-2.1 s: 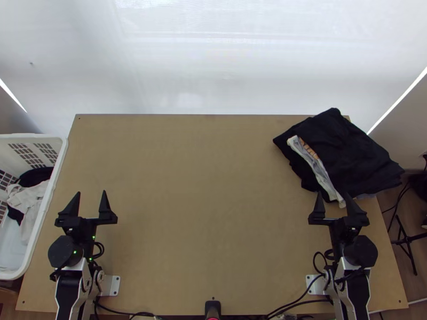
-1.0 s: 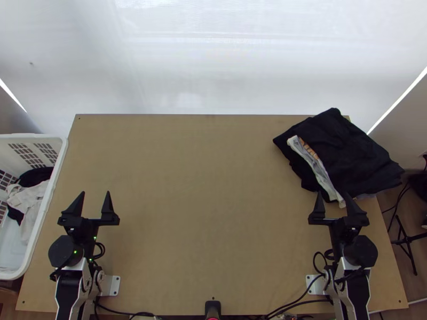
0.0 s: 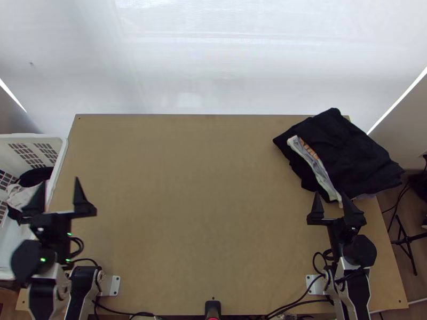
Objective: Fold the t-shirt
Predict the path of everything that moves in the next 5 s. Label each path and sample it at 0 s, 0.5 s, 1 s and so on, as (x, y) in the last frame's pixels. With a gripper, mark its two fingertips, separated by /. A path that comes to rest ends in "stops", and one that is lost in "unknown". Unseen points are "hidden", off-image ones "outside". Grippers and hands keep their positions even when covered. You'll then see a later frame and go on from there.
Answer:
white t-shirt: (28, 205) (28, 205) (28, 205) (28, 205) (28, 205) (27, 204) (22, 199) (21, 183) (40, 160) (81, 166) (121, 176)
robot's left gripper: (48, 178)/(81, 176) outside outside outside/(9, 189) (20, 205)/(35, 192) (42, 203)/(42, 203) outside outside outside (67, 103)/(67, 103) (160, 145)/(160, 145)

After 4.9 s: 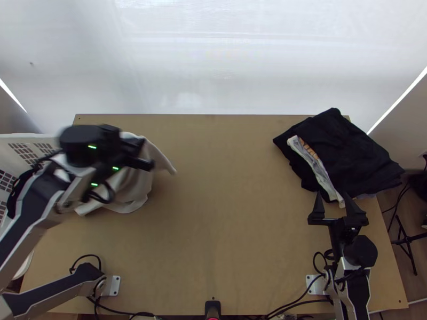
white t-shirt: (117, 175) (136, 184) (156, 193) (167, 199) (169, 200) stops
robot's left gripper: (145, 138)/(145, 138) (211, 169)/(211, 169) (237, 228)/(237, 228) (246, 243)/(246, 243) (259, 215)/(273, 236) (210, 146)/(234, 159) (152, 121)/(178, 125) (83, 125)/(109, 121) (67, 150)/(92, 144) (65, 156)/(90, 149) (76, 157)/(99, 150)
robot's right gripper: (316, 192)/(344, 192) (316, 192)/(344, 192) (316, 192)/(344, 192) (316, 192)/(344, 192) (316, 192)/(344, 192) (316, 192)/(344, 192) (316, 192)/(344, 192) (311, 193)/(337, 192) (303, 194)/(327, 192) (306, 194)/(332, 192) (292, 168)/(318, 167)

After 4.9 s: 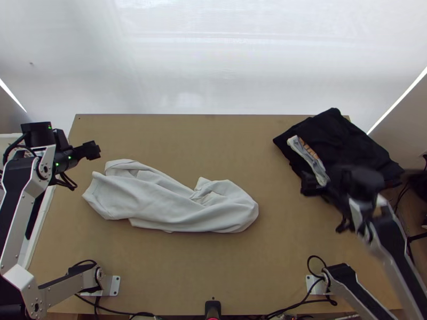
white t-shirt: (170, 201) (170, 201) (170, 201) (170, 201) (170, 201) (170, 201) (173, 204) (176, 209) stops
robot's left gripper: (74, 157)/(98, 150) (80, 159)/(104, 152) (80, 165)/(104, 158) (79, 166)/(103, 159) (80, 166)/(104, 159) (80, 167)/(104, 160) (81, 165)/(104, 158) (82, 161)/(105, 154) (81, 158)/(105, 151) (79, 156)/(102, 149) (77, 155)/(100, 148)
robot's right gripper: (299, 172)/(325, 171) (241, 168)/(263, 157) (185, 199)/(200, 182) (171, 211)/(182, 197) (170, 210)/(181, 196) (171, 204)/(181, 191) (169, 212)/(169, 212) (192, 258)/(193, 257) (186, 242)/(192, 222) (167, 230)/(171, 217) (165, 244)/(168, 231)

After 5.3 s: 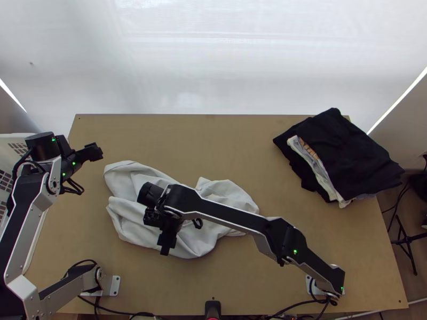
white t-shirt: (177, 210) (177, 210) (177, 210) (177, 210) (183, 198) (195, 191) (207, 186) (215, 183) (215, 179) (206, 158) (210, 162)
robot's left gripper: (76, 155)/(99, 147) (75, 155)/(98, 147) (73, 153)/(97, 145) (71, 153)/(95, 145) (71, 152)/(94, 144) (85, 153)/(108, 147) (126, 163)/(146, 164) (153, 157)/(171, 159) (164, 150)/(165, 150) (107, 95)/(107, 95) (108, 150)/(108, 150)
robot's right gripper: (164, 246)/(167, 233) (160, 234)/(160, 233) (166, 247)/(173, 226) (166, 237)/(167, 233) (177, 174)/(178, 174) (254, 115)/(254, 115) (267, 121)/(267, 121) (263, 123)/(263, 123) (264, 122)/(265, 122) (286, 116)/(287, 116) (298, 118)/(299, 118)

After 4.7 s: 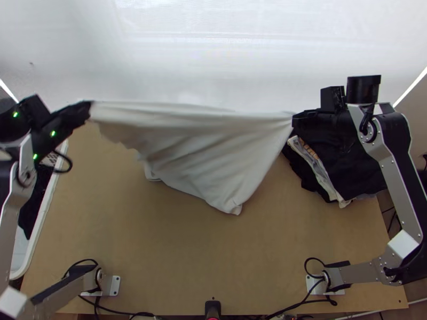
white t-shirt: (202, 148) (215, 171) (222, 173) (218, 170) (216, 170) (217, 172) (217, 172) (216, 170) (216, 167) (195, 149) (187, 122)
robot's left gripper: (90, 103)/(90, 103) (125, 179)/(125, 179) (147, 180)/(148, 180) (140, 155)/(150, 154) (124, 155)/(141, 152) (135, 174)/(150, 172) (146, 184)/(162, 183) (150, 183)/(164, 182) (132, 152)/(132, 152) (70, 110)/(70, 110) (2, 77)/(2, 77)
robot's right gripper: (293, 116)/(293, 116) (299, 118)/(300, 118) (296, 119)/(296, 119) (288, 123)/(288, 123) (284, 126)/(284, 126) (281, 127)/(282, 127) (283, 128)/(283, 128) (284, 127)/(285, 127) (289, 126)/(289, 126) (295, 115)/(296, 115) (328, 64)/(328, 64)

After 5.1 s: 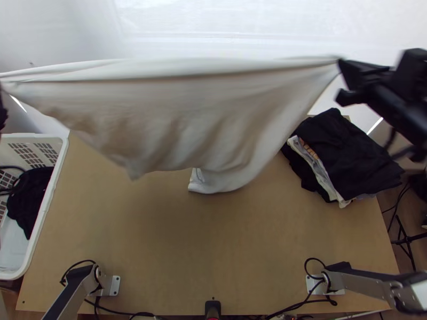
white t-shirt: (187, 117) (203, 168) (220, 214) (211, 181) (206, 121) (210, 73) (204, 177) (216, 202) (224, 212) (219, 200) (214, 190)
robot's left gripper: outside outside outside (67, 128)/(67, 128) (67, 53)/(67, 53) outside outside (81, 132)/(81, 132) (129, 161)/(129, 161) (130, 128)/(130, 128) (118, 123)/(118, 123)
robot's right gripper: (345, 57)/(345, 57) outside outside (323, 119)/(324, 119) (326, 42)/(327, 42) outside outside (331, 112)/(332, 112) (291, 127)/(291, 127) (267, 106)/(267, 106) (260, 102)/(260, 102)

